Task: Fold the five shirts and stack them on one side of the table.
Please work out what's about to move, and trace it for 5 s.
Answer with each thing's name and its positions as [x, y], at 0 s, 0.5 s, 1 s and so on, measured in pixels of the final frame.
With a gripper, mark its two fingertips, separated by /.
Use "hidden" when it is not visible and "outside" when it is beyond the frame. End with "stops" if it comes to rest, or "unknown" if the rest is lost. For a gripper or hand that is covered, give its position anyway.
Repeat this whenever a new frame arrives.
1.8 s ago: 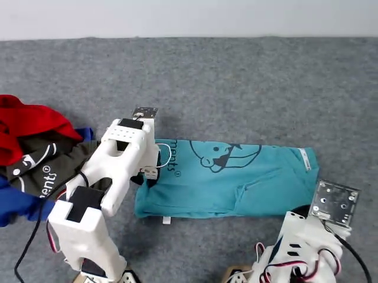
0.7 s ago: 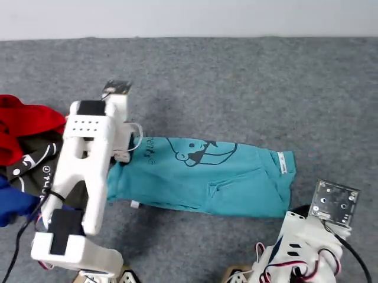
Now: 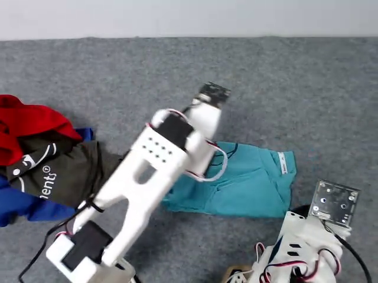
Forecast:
teal printed shirt: [224, 178] [237, 177] [243, 179] [244, 181] [243, 182] [243, 182] [243, 182] [243, 182] [243, 182] [246, 182] [250, 182]
left gripper: [192, 171]/[188, 169] [233, 169]/[229, 167] [269, 182]/[265, 179] [262, 178]/[253, 172] [246, 166]/[235, 159] [243, 165]/[233, 158] [204, 127]/[192, 123] [141, 134]/[130, 133] [77, 141]/[67, 143] [52, 146]/[43, 150] [53, 151]/[43, 154]
right gripper: [302, 209]/[309, 207] [302, 209]/[309, 207] [302, 209]/[309, 207] [302, 209]/[309, 207] [302, 209]/[309, 207] [302, 209]/[309, 207] [304, 206]/[311, 205] [293, 197]/[303, 195] [282, 187]/[296, 186] [281, 184]/[295, 183] [285, 186]/[298, 185]

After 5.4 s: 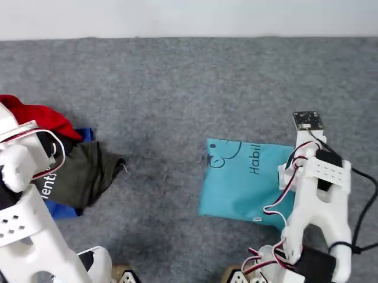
teal printed shirt: [253, 182] [253, 182] [253, 182] [253, 183] [271, 176] [282, 161] [280, 159] [278, 156] stops
left gripper: [53, 154]/[44, 158] [53, 154]/[44, 158] [53, 154]/[44, 158] [53, 156]/[44, 159] [53, 156]/[44, 159] [53, 156]/[44, 159] [52, 161]/[43, 165] [51, 167]/[43, 171] [51, 169]/[43, 172] stops
right gripper: [289, 187]/[301, 186] [287, 187]/[300, 186] [285, 187]/[299, 186] [286, 187]/[297, 186] [306, 173]/[313, 170] [308, 154]/[314, 147] [296, 149]/[305, 143] [283, 144]/[295, 138] [278, 134]/[292, 130] [279, 127]/[294, 124] [280, 131]/[295, 130]

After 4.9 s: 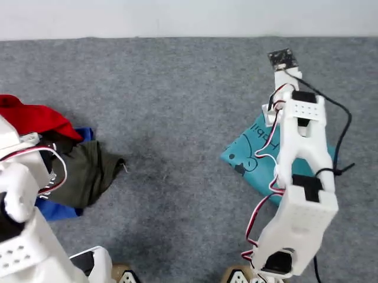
teal printed shirt: [278, 156] [278, 156] [278, 156] [280, 156] [293, 156] [314, 155] [357, 154] [358, 159] stops
left gripper: [51, 170]/[43, 173] [52, 173]/[44, 177] [53, 176]/[44, 180] [53, 176]/[44, 180] [53, 176]/[44, 180] [53, 176]/[44, 180] [53, 177]/[45, 180] [54, 178]/[45, 181] [51, 175]/[42, 179] [34, 158]/[25, 163] [18, 141]/[8, 148]
right gripper: [279, 129]/[294, 126] [281, 140]/[303, 149] [281, 152]/[309, 170] [284, 163]/[304, 175] [304, 162]/[317, 169] [332, 161]/[338, 166] [375, 165]/[377, 170] outside [358, 169]/[368, 178] [340, 190]/[350, 197] [322, 211]/[331, 215]

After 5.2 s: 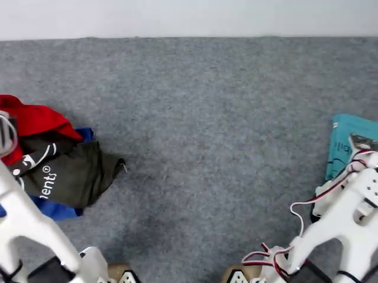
red printed shirt: [27, 125] [27, 125] [28, 116] [100, 107] [190, 141] [179, 146] [184, 147] [191, 166] [193, 167] [194, 169] [196, 170]
left gripper: [12, 134]/[1, 141] outside [2, 106]/[0, 109] [91, 85]/[86, 85] [172, 125]/[167, 120] [133, 145]/[121, 133] [176, 167]/[171, 163] [247, 196]/[243, 191] [212, 198]/[203, 190] [177, 200]/[163, 188] [159, 198]/[140, 183]
right gripper: [314, 219]/[324, 223] [314, 219]/[324, 223] [314, 219]/[324, 223] [314, 219]/[324, 223] [313, 219]/[323, 222] [309, 217]/[319, 221] [293, 208]/[305, 210] [293, 208]/[305, 210] [295, 210]/[307, 212] [298, 211]/[310, 214] [299, 212]/[311, 215]

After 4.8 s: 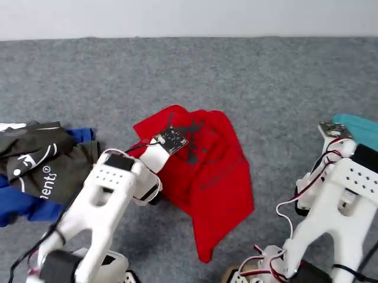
red printed shirt: [196, 170] [196, 170] [196, 170] [187, 167] [177, 167] [169, 164] [167, 157] stops
left gripper: [157, 202]/[139, 187] [162, 192]/[143, 176] [150, 181]/[145, 176] [108, 159]/[103, 156] [87, 161]/[82, 158] [70, 162]/[65, 160] stops
right gripper: [299, 212]/[311, 215] [299, 212]/[311, 215] [299, 212]/[311, 215] [270, 196]/[287, 193] [249, 192]/[263, 186] [234, 181]/[246, 172] [236, 148]/[245, 144] [208, 181]/[221, 171] [191, 221]/[202, 207] [187, 225]/[200, 211] [189, 220]/[200, 209]

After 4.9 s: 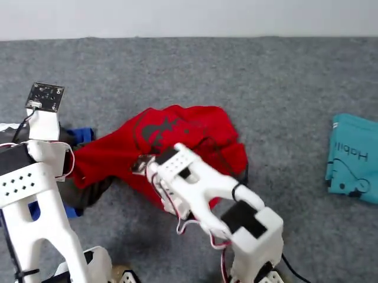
red printed shirt: [167, 157] [167, 154] [168, 136] [168, 97] [173, 96] [172, 120] [164, 156] [169, 165] [182, 154] [192, 141] [189, 123]
left gripper: [71, 162]/[67, 160] [74, 162]/[70, 159] [75, 109]/[70, 108] [43, 31]/[37, 29] [25, 5]/[17, 4] [9, 37]/[5, 38] [2, 90]/[0, 93] [29, 93]/[27, 94] [75, 65]/[72, 62] [112, 36]/[108, 30] [112, 9]/[108, 4]
right gripper: [189, 220]/[201, 208] [191, 207]/[196, 202] [230, 138]/[234, 134] [262, 66]/[268, 62] [331, 36]/[338, 31] [370, 72]/[374, 67] [372, 124]/[377, 117] [350, 126]/[357, 117] [319, 102]/[325, 95] [291, 77]/[297, 70] [282, 51]/[288, 45]

